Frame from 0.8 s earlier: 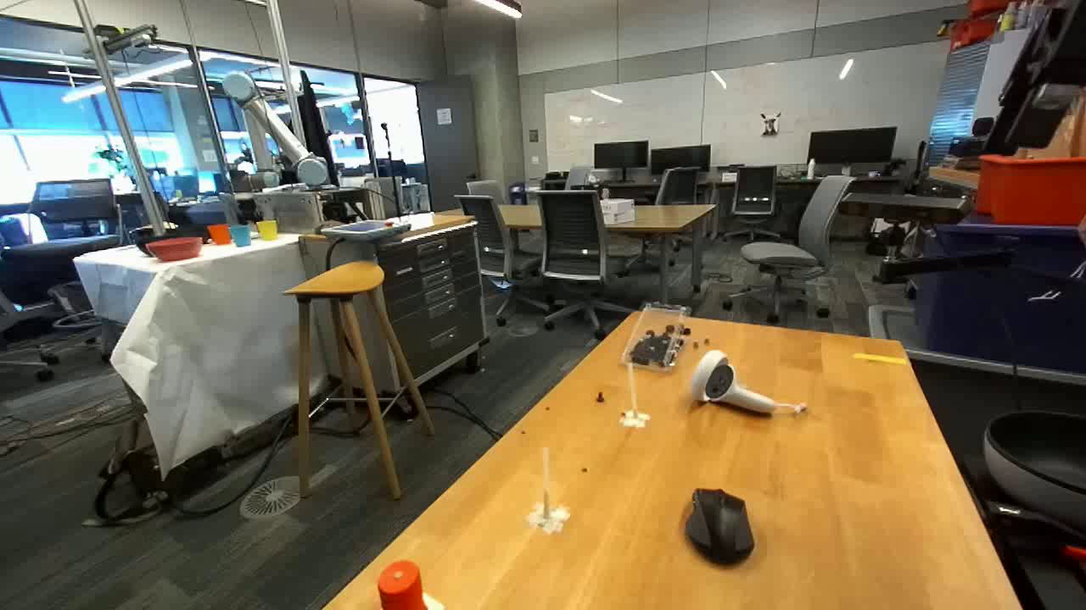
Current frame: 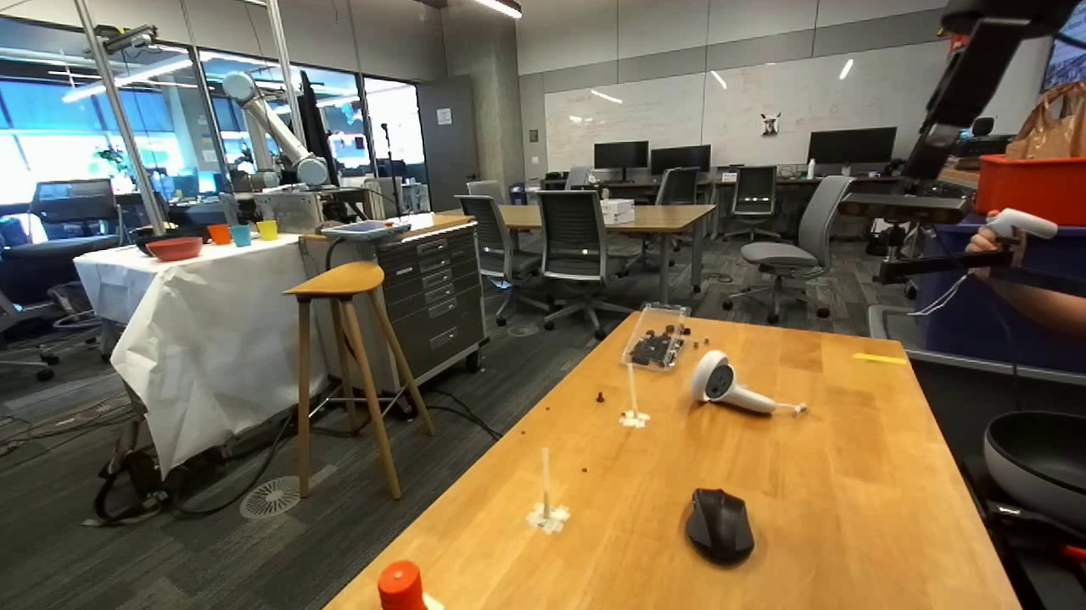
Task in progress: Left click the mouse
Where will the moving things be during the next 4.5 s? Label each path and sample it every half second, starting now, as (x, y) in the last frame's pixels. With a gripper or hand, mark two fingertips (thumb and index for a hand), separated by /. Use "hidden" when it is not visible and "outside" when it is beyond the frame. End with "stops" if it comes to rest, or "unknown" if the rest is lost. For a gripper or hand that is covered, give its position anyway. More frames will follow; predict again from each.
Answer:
human hand: (996, 213)/(984, 230) (957, 258)/(942, 271) (948, 290)/(935, 303) (948, 317)/(937, 332) (937, 341)/(923, 354) (948, 344)/(935, 358) (967, 300)/(954, 315) (974, 267)/(963, 283) (981, 233)/(972, 250) (986, 207)/(979, 224)
gripper: (914, 178)/(918, 179) (798, 264)/(781, 278) (742, 356)/(729, 370) (706, 422)/(705, 423) (703, 475)/(701, 478) (695, 485)/(694, 488) (692, 483)/(690, 486) (699, 442)/(696, 445) (759, 369)/(757, 374) (788, 313)/(786, 319)

